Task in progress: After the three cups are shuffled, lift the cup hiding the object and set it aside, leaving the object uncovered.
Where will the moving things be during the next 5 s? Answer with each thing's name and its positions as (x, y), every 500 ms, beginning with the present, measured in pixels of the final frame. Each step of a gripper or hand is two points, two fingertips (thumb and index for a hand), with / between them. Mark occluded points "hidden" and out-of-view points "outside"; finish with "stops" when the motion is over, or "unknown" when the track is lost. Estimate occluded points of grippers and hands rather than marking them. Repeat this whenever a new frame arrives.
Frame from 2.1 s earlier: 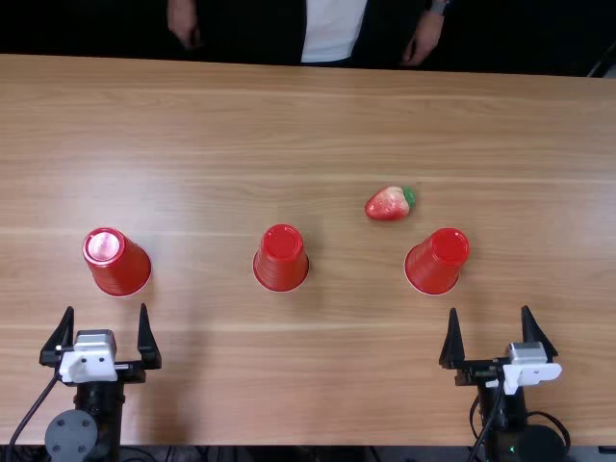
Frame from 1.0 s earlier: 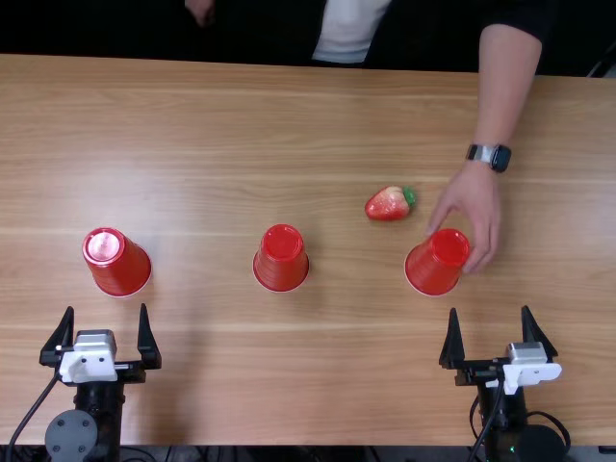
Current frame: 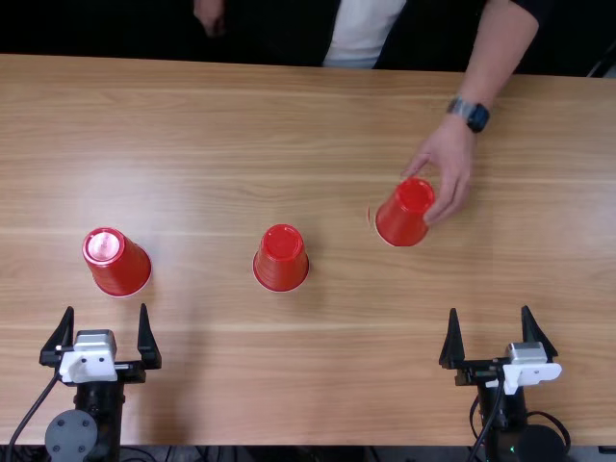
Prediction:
red plastic cup: (404, 212) (441, 261) (444, 265) (437, 261) (346, 226) (318, 240) (290, 254) (283, 258) stops
red plastic cup: (281, 258) (281, 258) (281, 258) (288, 260) (384, 293) (409, 273) (434, 253) (441, 247) (441, 248) (392, 290) (315, 308)
red plastic cup: (116, 262) (116, 262) (116, 262) (116, 262) (116, 262) (116, 262) (116, 262) (116, 262) (116, 262) (204, 215) (302, 193)
hand on the left: (220, 33)/(211, 36) (224, 26)/(214, 29) (221, 21)/(212, 29) (293, 206)/(300, 234) (388, 231)/(403, 267) (407, 208)/(425, 236) (426, 184)/(447, 206) (227, 187)/(218, 216) (133, 197)/(117, 236) (207, 156)/(207, 188) (285, 124)/(298, 147)
hand on the right: (404, 175)/(426, 220) (434, 233)/(469, 271) (444, 218)/(488, 254) (423, 206)/(445, 238) (360, 151)/(371, 183) (332, 166)/(334, 197) (305, 181)/(298, 212) (402, 180)/(413, 210) (435, 191)/(452, 225) (386, 228)/(397, 271) (323, 226)/(326, 271)

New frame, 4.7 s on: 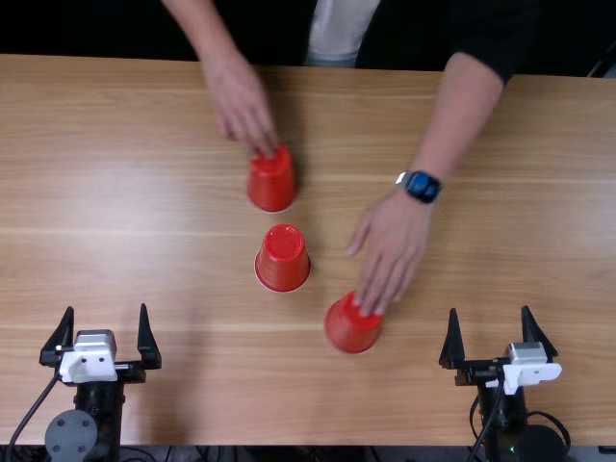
red plastic cup: (353, 322) (281, 296) (209, 270) (141, 245) stops
red plastic cup: (271, 178) (328, 205) (386, 233) (439, 258) stops
hand on the left: (265, 125)/(276, 149) (303, 122)/(318, 146) (341, 120)/(359, 143) (370, 114)/(389, 136) (254, 64)/(256, 75) (196, 39)/(188, 44) (206, 43)/(196, 48) (201, 50)/(192, 50) (201, 52)/(193, 52) (204, 52)/(196, 54) (205, 53)/(198, 55)
hand on the right: (348, 254)/(357, 303) (300, 202)/(299, 243) (252, 149)/(241, 184) (215, 98)/(196, 125) (335, 69)/(332, 82) (400, 53)/(406, 58) (405, 52)/(410, 58) (400, 59)/(406, 64) stops
robot's left gripper: (76, 307)/(144, 304) (76, 307)/(144, 304) (76, 306)/(144, 304) (76, 306)/(144, 304) (76, 306)/(144, 304) (76, 306)/(144, 304) (76, 306)/(144, 304) (75, 306)/(144, 304) (49, 288)/(128, 286) (36, 282)/(119, 281) (38, 286)/(121, 285)
robot's right gripper: (454, 308)/(523, 305) (454, 308)/(523, 305) (454, 308)/(523, 305) (454, 308)/(523, 305) (454, 308)/(523, 305) (454, 308)/(523, 305) (454, 308)/(522, 305) (454, 308)/(522, 305) (479, 291)/(558, 288) (488, 265)/(568, 260) (449, 270)/(521, 257)

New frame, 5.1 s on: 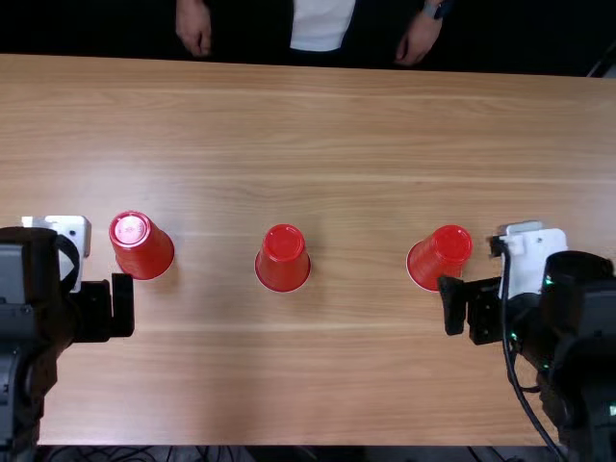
red plastic cup: (283, 258) (283, 258) (283, 258) (283, 258) (283, 258) (282, 256) (280, 251) (277, 247) (307, 231) (349, 273) (359, 312)
robot's right gripper: (438, 278)/(508, 262) (398, 275)/(463, 248) (310, 269)/(367, 232) (271, 257)/(324, 220) (251, 257)/(300, 222) (250, 262)/(298, 228) (254, 267)/(294, 239) (260, 262)/(289, 242) (283, 230)/(317, 207) (340, 287)/(374, 268) (350, 328)/(381, 310)

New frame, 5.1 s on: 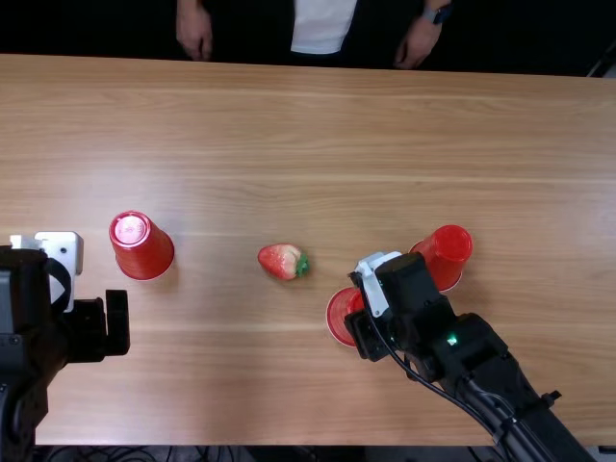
red plastic cup: (359, 316) (345, 309) stops
robot's left gripper: (35, 301)/(118, 297) (32, 308)/(116, 304) (29, 314)/(114, 310) (29, 324)/(115, 320) (41, 351)/(121, 346) (56, 372)/(130, 363) (61, 371)/(131, 362) (59, 319)/(130, 312) (83, 313)/(149, 310) stops
robot's right gripper: (345, 321)/(377, 303) (336, 319)/(379, 294) (360, 281)/(417, 256) (448, 304)/(516, 298) (462, 338)/(533, 334) (465, 367)/(536, 365) (461, 382)/(530, 381) (486, 326)/(564, 325) (467, 307)/(538, 306) (456, 309)/(522, 308) (455, 309)/(521, 308)

